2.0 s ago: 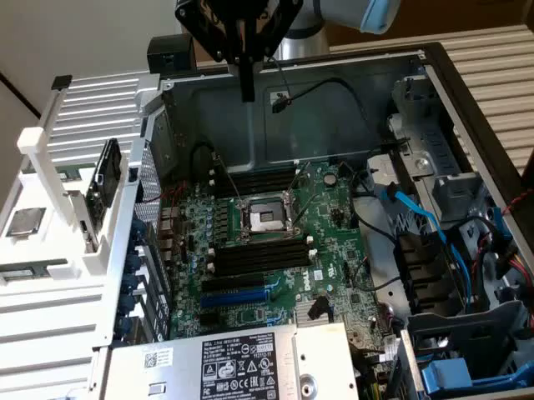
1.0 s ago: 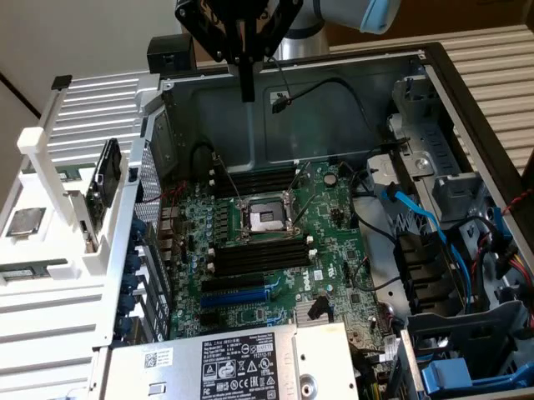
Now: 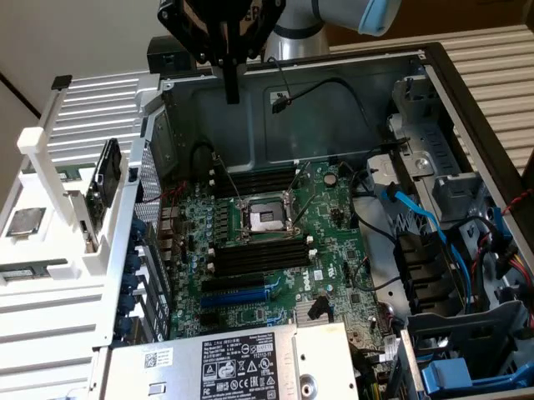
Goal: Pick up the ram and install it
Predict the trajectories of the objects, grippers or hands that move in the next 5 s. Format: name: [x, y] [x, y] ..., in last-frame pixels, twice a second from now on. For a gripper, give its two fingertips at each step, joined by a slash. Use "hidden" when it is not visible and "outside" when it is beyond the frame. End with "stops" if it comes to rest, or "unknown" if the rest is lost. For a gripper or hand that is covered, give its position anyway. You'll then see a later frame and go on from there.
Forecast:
black robot gripper: [230, 103]/[236, 103] [208, 106]/[214, 106] [187, 109]/[193, 109] [163, 113]/[169, 112] [132, 117]/[139, 116] [107, 119]/[113, 118] [82, 121]/[88, 120] [56, 123]/[63, 122] outside outside outside

